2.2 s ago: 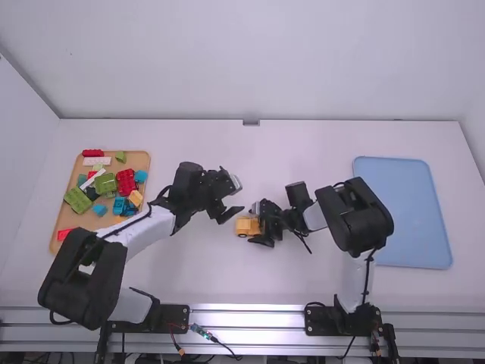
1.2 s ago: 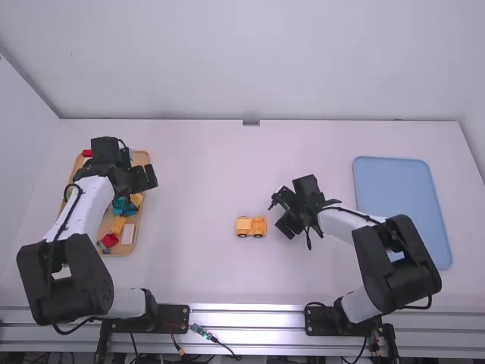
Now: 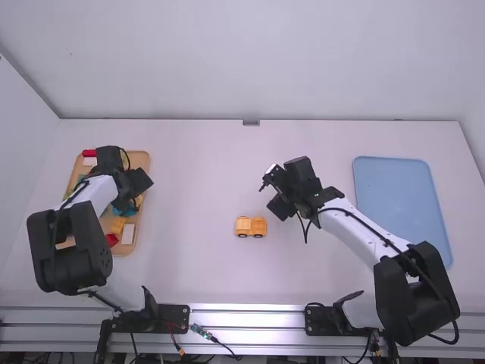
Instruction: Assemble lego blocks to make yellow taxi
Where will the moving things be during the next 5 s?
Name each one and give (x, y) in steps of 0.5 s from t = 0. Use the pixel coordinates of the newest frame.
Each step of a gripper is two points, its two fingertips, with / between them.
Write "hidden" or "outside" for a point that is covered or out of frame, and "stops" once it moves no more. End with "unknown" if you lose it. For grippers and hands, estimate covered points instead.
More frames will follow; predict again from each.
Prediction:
blue lego propeller piece: (129, 209) (129, 210) (129, 211) (130, 214) stops
robot's left gripper: (126, 199)/(147, 183) (128, 201)/(146, 185) (129, 202)/(146, 185) (129, 202)/(145, 185) (126, 207)/(145, 187) (126, 201)/(146, 181) (132, 201)/(145, 187) (134, 201)/(144, 190) (135, 198)/(143, 190) (133, 203)/(141, 193) (118, 212)/(129, 197)

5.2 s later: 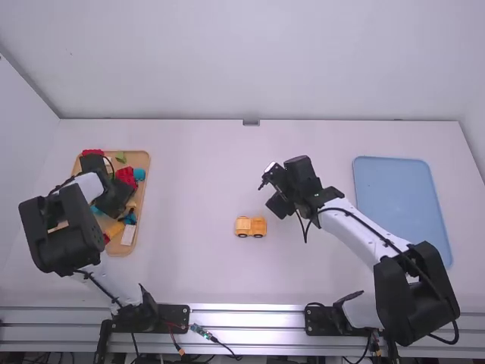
yellow lego brick: (130, 206) (130, 206) (130, 206) hidden hidden hidden hidden hidden (184, 181) (224, 191) (226, 191)
robot's left gripper: (121, 211)/(132, 196) (123, 212)/(132, 195) (128, 208)/(136, 190) (127, 205)/(134, 189) (131, 209)/(136, 197) (132, 204)/(134, 198) (132, 197)/(135, 192) (129, 182)/(132, 178) (187, 185)/(191, 185) (222, 193)/(225, 197) (225, 192)/(229, 196)
robot's right gripper: (271, 201)/(291, 177) (271, 202)/(291, 178) (270, 203)/(290, 179) (271, 203)/(290, 179) (271, 203)/(290, 179) (271, 203)/(290, 179) (271, 204)/(290, 180) (256, 191)/(280, 173) (238, 179)/(258, 164) (237, 184)/(250, 171) (234, 188)/(241, 179)

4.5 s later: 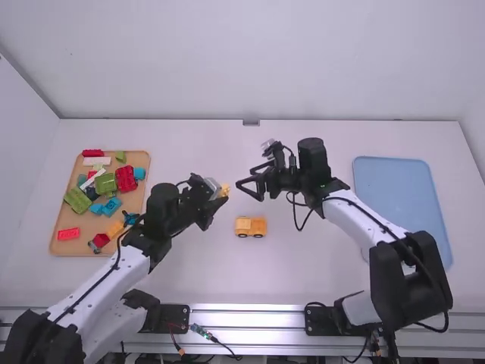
yellow lego brick: (224, 191) (226, 191) (229, 191) (233, 190) (237, 189) (238, 187) (237, 183) (239, 179) (255, 184) hidden hidden
robot's left gripper: (222, 193)/(225, 197) (225, 192)/(229, 196) (227, 191)/(231, 195) (235, 194)/(238, 198) (237, 191)/(241, 195) (236, 187)/(239, 191) (235, 186)/(239, 189) (226, 178)/(250, 198) (219, 184)/(243, 202) (209, 174)/(228, 194) (197, 160)/(218, 179)
robot's right gripper: (237, 184)/(250, 171) (234, 188)/(241, 179) (232, 190)/(240, 183) (232, 190)/(240, 183) (231, 190)/(238, 184) (233, 188)/(238, 184) (234, 184)/(238, 181) (233, 182)/(236, 179) (251, 183)/(257, 181) (281, 201)/(288, 195) (289, 213)/(294, 205)

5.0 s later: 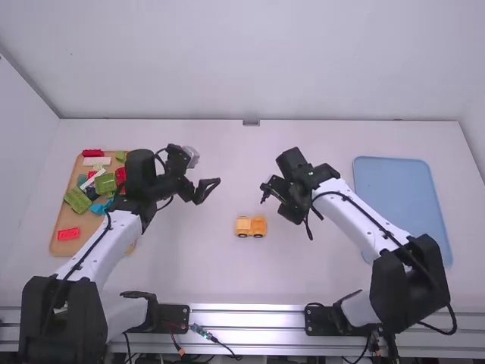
robot's left gripper: (197, 160)/(218, 179) (193, 162)/(212, 183) (193, 163)/(212, 185) (193, 164)/(212, 186) (193, 164)/(212, 186) (195, 167)/(212, 190) (216, 182)/(221, 214) (249, 202)/(248, 233) (247, 210)/(248, 239) stops
robot's right gripper: (289, 213)/(294, 205) (289, 225)/(291, 218) (289, 229)/(290, 221) (283, 228)/(285, 221) (284, 230)/(287, 218) (279, 226)/(286, 199) (283, 220)/(291, 190) (285, 236)/(294, 208) (283, 240)/(286, 214) (284, 239)/(286, 216) (286, 235)/(288, 216)

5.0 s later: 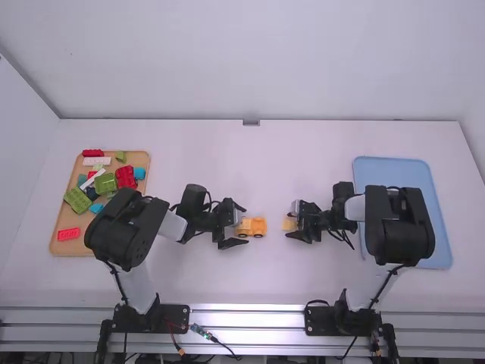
yellow lego brick: (289, 224) (289, 226) (287, 227) (280, 222) (270, 221) (266, 218) (262, 218) (260, 219) (259, 220) stops
robot's left gripper: (246, 211)/(248, 241) (246, 211)/(248, 241) (245, 214)/(247, 243) (247, 212)/(249, 241) (251, 212)/(252, 239) (252, 218)/(252, 233) stops
robot's right gripper: (286, 235)/(288, 216) (285, 232)/(286, 222) (284, 232)/(284, 225) (276, 227)/(275, 220) (267, 227)/(265, 219) (263, 221)/(263, 213) (259, 220)/(259, 212) (259, 228)/(260, 220) (257, 229)/(257, 221) stops

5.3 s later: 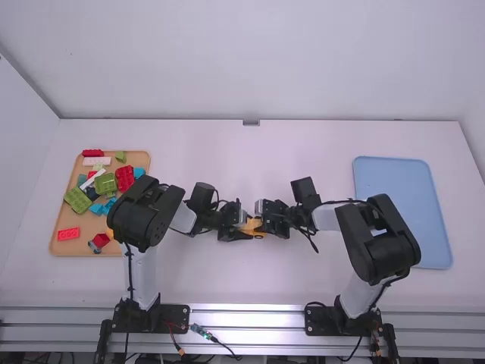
robot's left gripper: (253, 220)/(252, 235) (253, 219)/(252, 235) (253, 219)/(252, 235) (253, 219)/(253, 235) (252, 220)/(252, 235) (253, 220)/(253, 235) (253, 216)/(253, 236) (244, 207)/(249, 234) (193, 182)/(209, 205) (114, 196)/(142, 182) (109, 219)/(128, 192)
robot's right gripper: (255, 228)/(255, 220) (255, 229)/(255, 219) (253, 232)/(254, 211) (255, 221)/(255, 221) (251, 223)/(251, 223) (257, 221)/(257, 221) (269, 220)/(281, 194) (274, 217)/(289, 193) (273, 211)/(288, 187) (270, 198)/(288, 176) (270, 198)/(288, 176)

